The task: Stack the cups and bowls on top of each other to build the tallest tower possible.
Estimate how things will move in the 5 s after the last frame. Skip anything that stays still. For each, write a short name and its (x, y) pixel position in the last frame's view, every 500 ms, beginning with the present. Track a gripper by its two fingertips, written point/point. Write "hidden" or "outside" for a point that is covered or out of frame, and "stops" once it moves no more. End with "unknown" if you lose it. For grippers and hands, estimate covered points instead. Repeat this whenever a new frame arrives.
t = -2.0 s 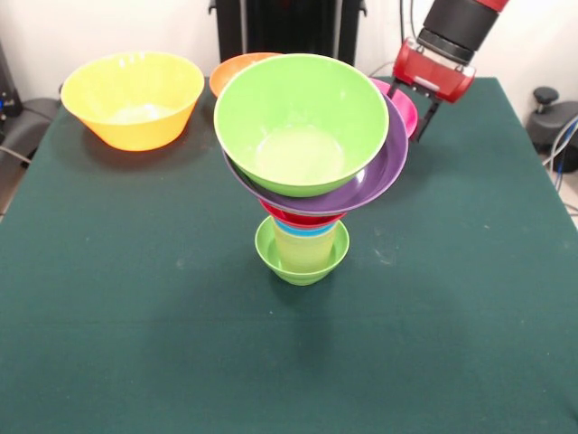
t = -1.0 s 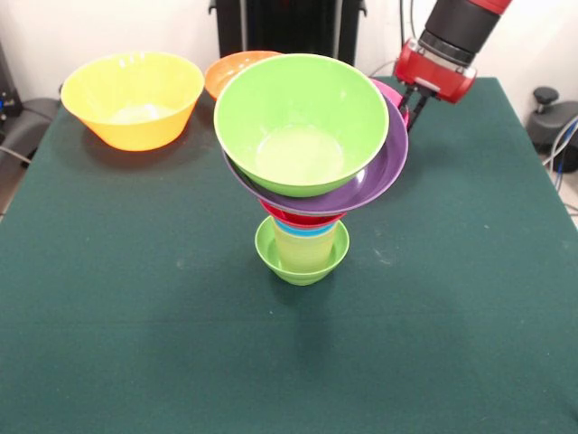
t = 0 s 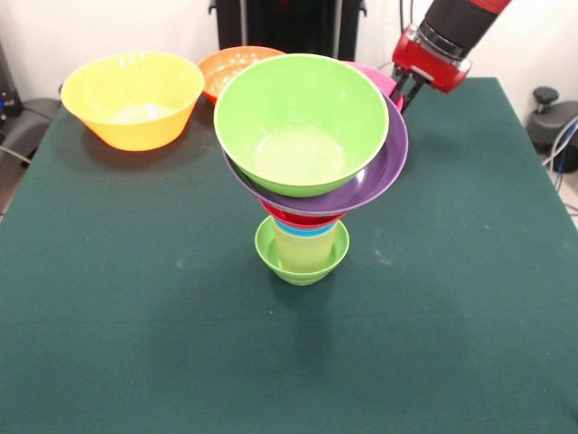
large pink bowl: (336, 107) (354, 105) (373, 109) (394, 112) (430, 105) (461, 106) (494, 99) (520, 74) (536, 66) (526, 76) (504, 82)
gripper: (395, 112)/(395, 112) (413, 109)/(413, 109) (431, 116)/(431, 116) (450, 118)/(450, 118) (483, 108)/(483, 108) (535, 107)/(535, 107) (573, 99)/(573, 99) outside outside outside outside

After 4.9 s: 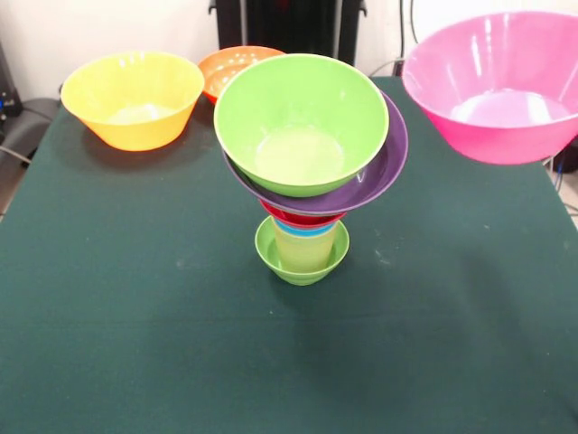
large pink bowl: (506, 87) (497, 65) (500, 60) (493, 73) (480, 76) (479, 77) (486, 79) (498, 78) (510, 74) (508, 74) (490, 74)

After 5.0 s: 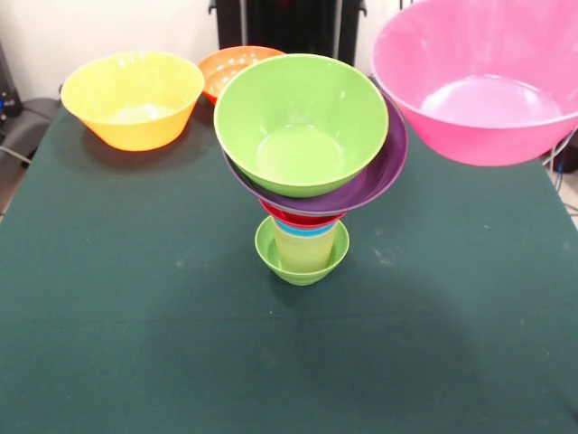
large pink bowl: (490, 74) (490, 62) (499, 51) (474, 51) (454, 56) (448, 59) (446, 59) (443, 60) (427, 60) (403, 57) (379, 55)
gripper: outside outside outside outside (557, 86)/(557, 86) (565, 90)/(565, 90) (564, 92)/(564, 92) (562, 92)/(562, 92) (547, 91)/(547, 91) (515, 88)/(515, 88) (490, 86)/(490, 86)

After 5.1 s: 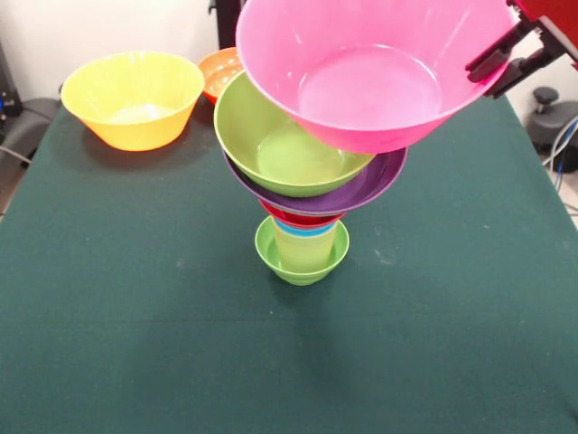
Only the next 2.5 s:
large pink bowl: (374, 54) (356, 65) (364, 58) (356, 51) (319, 50) (301, 47)
gripper: (484, 86)/(484, 86) (467, 95)/(467, 95) (480, 86)/(480, 86) (478, 71)/(478, 71) (440, 71)/(440, 71) (406, 71)/(406, 71)

